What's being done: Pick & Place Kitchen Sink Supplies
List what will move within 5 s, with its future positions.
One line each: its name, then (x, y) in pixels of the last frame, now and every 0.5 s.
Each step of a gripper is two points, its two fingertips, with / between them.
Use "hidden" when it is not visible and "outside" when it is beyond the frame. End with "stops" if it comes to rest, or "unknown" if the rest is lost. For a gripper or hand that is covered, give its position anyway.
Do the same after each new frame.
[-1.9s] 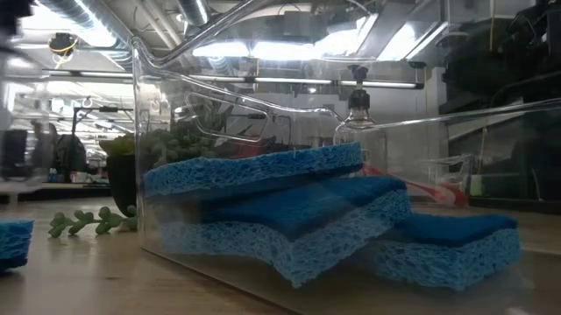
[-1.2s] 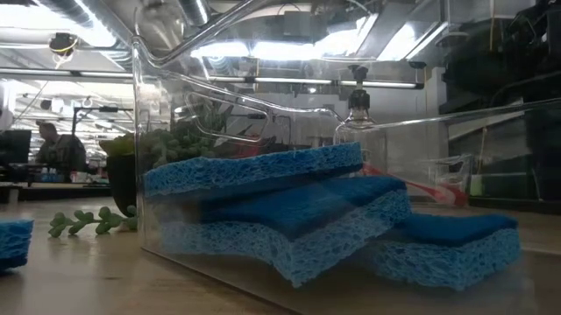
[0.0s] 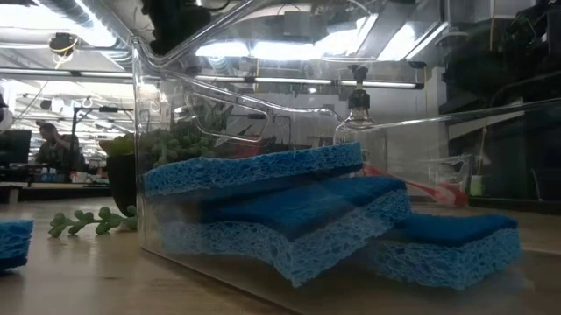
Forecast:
robot's left gripper: (193, 79)/(197, 77) (192, 103)/(196, 101) (191, 103)/(197, 101) (198, 69)/(205, 66) (208, 6)/outside outside outside outside outside outside outside

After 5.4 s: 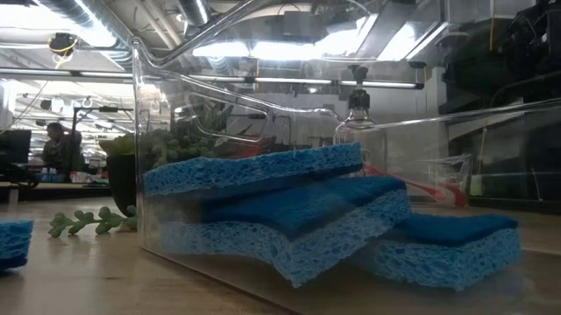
robot's left gripper: outside outside outside outside outside outside outside (213, 18)/(213, 12) (196, 56)/(197, 52) (203, 80)/(204, 77) (188, 87)/(188, 84)

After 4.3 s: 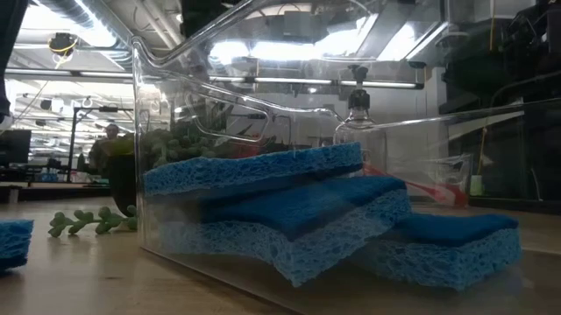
robot's left gripper: (203, 77)/(204, 74) (180, 87)/(180, 85) (181, 92)/(182, 90) (178, 106)/(178, 105) (175, 107)/(175, 105) (175, 92)/(175, 88) (207, 53)/(210, 42) outside outside outside outside

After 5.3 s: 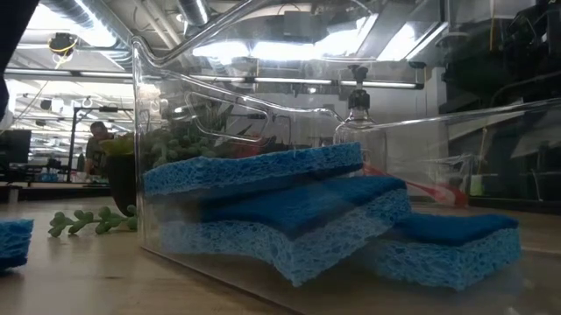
clear soap dispenser with black pump: (359, 140) (359, 140) (359, 140) (359, 140) (359, 140) (359, 140) (355, 123) (335, 79) (283, 52) (237, 46) (220, 68)
robot's left gripper: outside (348, 25)/(365, 9) (346, 55)/(365, 43) (353, 73)/(374, 59) (355, 88)/(376, 77) (361, 85)/(368, 81) (359, 82)/(366, 78) (335, 22)/(341, 16) outside outside (213, 16)/(217, 13)

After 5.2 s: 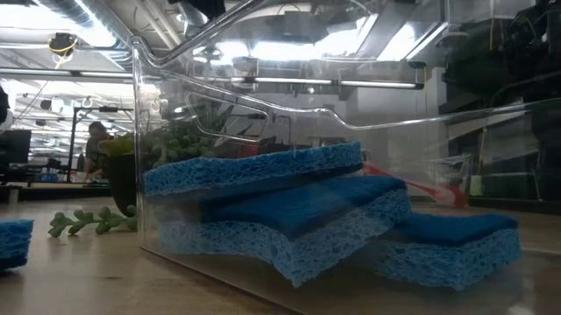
clear soap dispenser with black pump: (213, 77) (198, 107) (195, 131) (195, 140) stops
robot's left gripper: (219, 24)/(223, 20) (212, 62)/(216, 60) (204, 84)/(211, 83) (206, 84)/(212, 83) (210, 77)/(219, 72) (204, 59)/(213, 49) (219, 6)/outside outside outside outside outside

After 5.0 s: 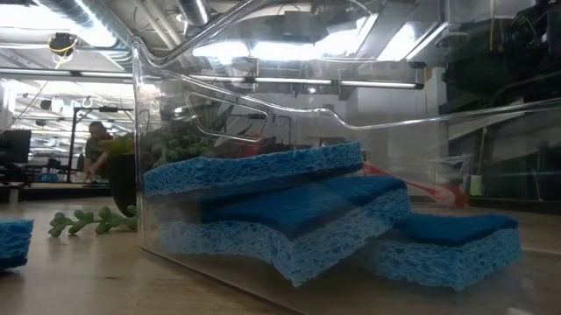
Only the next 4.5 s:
blue sponge: (12, 244) (12, 241) (12, 237) (17, 185) (21, 133) hidden hidden hidden hidden (451, 175)
blue sponge: (254, 175) (254, 175) (254, 175) (254, 175) (254, 175) (254, 175) (254, 175) (252, 168) (249, 161) (245, 144)
robot's left gripper: outside outside outside outside outside outside outside outside outside (356, 14)/outside

